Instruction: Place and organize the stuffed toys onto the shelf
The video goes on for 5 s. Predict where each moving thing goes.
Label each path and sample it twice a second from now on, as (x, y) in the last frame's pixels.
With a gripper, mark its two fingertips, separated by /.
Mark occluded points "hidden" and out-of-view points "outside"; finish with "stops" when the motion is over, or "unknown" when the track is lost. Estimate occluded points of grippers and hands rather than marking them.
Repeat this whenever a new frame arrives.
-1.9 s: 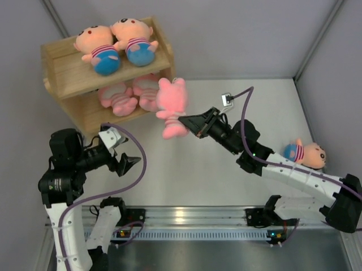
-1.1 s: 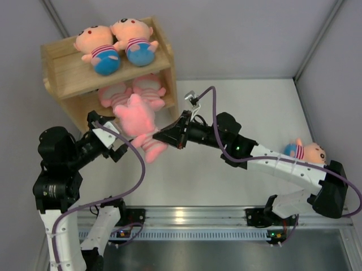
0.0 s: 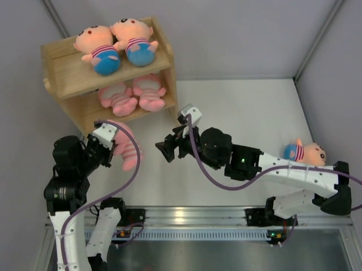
pink striped plush toy: (123, 143) (117, 152) (116, 152) (118, 146) (136, 121) (128, 112) (115, 118) (103, 123) (93, 123) (95, 114) (93, 108)
robot's left gripper: (115, 142)/(117, 144) (109, 150)/(111, 151) (108, 151)/(110, 152) (110, 151)/(112, 153) (99, 143)/(117, 154) (112, 145)/(129, 162) (113, 144)/(129, 161) (115, 149)/(115, 149) (99, 150)/(100, 150) (94, 139)/(95, 139) (92, 129)/(93, 129)
robot's right gripper: (156, 143)/(172, 130) (126, 163)/(141, 147) (118, 172)/(129, 155) (123, 157)/(125, 155) (140, 135)/(141, 134) (133, 123)/(133, 123) (120, 137)/(119, 136) (117, 140)/(118, 137) (159, 132)/(171, 126) (168, 137)/(182, 128) (177, 132)/(190, 122)

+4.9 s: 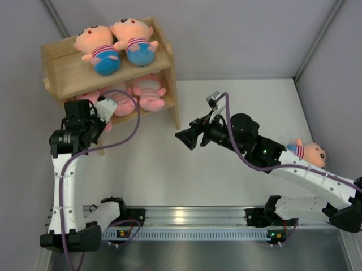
plush doll with blue pants: (306, 155) (306, 155) (306, 155) (306, 155) (306, 155) (306, 154) (301, 148) (249, 127) (177, 128) (143, 140) (129, 141)
robot's left gripper: (92, 131)/(92, 131) (92, 124)/(92, 124) (94, 122)/(95, 122) (84, 117)/(98, 125) (86, 120)/(103, 130) (87, 123)/(106, 133) (97, 130)/(114, 140) (108, 140)/(123, 153) (123, 145)/(136, 163) (126, 147)/(139, 167) (129, 153)/(134, 161)
robot's right gripper: (176, 133)/(190, 123) (177, 133)/(190, 123) (179, 130)/(192, 120) (183, 129)/(198, 121) (251, 119)/(271, 128) (297, 140)/(309, 159) (293, 145)/(298, 152) (250, 131)/(251, 131) (177, 130)/(177, 130) (144, 145)/(144, 145) (136, 148)/(137, 148)

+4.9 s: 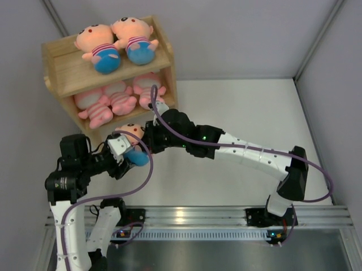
plush doll with blue pants: (132, 143) (108, 127) (66, 80) (44, 55) (55, 57) (72, 59) (73, 58) (70, 60) stops
plush doll with blue pants: (99, 47) (99, 47) (99, 47) (99, 47) (100, 47) (105, 46) (108, 46) stops
robot's left gripper: (128, 151)/(136, 163) (120, 149)/(121, 149) (62, 98)/(64, 99) (59, 67)/(61, 67) (64, 72)/(66, 72) (84, 72)/(86, 73) (74, 70)/(89, 77) (61, 76)/(90, 87) (63, 95)/(94, 105) (91, 170)/(113, 177) (87, 178)/(110, 182)
robot's right gripper: (136, 148)/(137, 148) (132, 142)/(143, 136) (167, 127)/(181, 116) (189, 123)/(203, 113) (190, 128)/(203, 117) (190, 129)/(202, 118) (190, 129)/(202, 118) (190, 130)/(203, 118) (191, 130)/(206, 119) (223, 140)/(243, 136) (228, 137)/(248, 136)

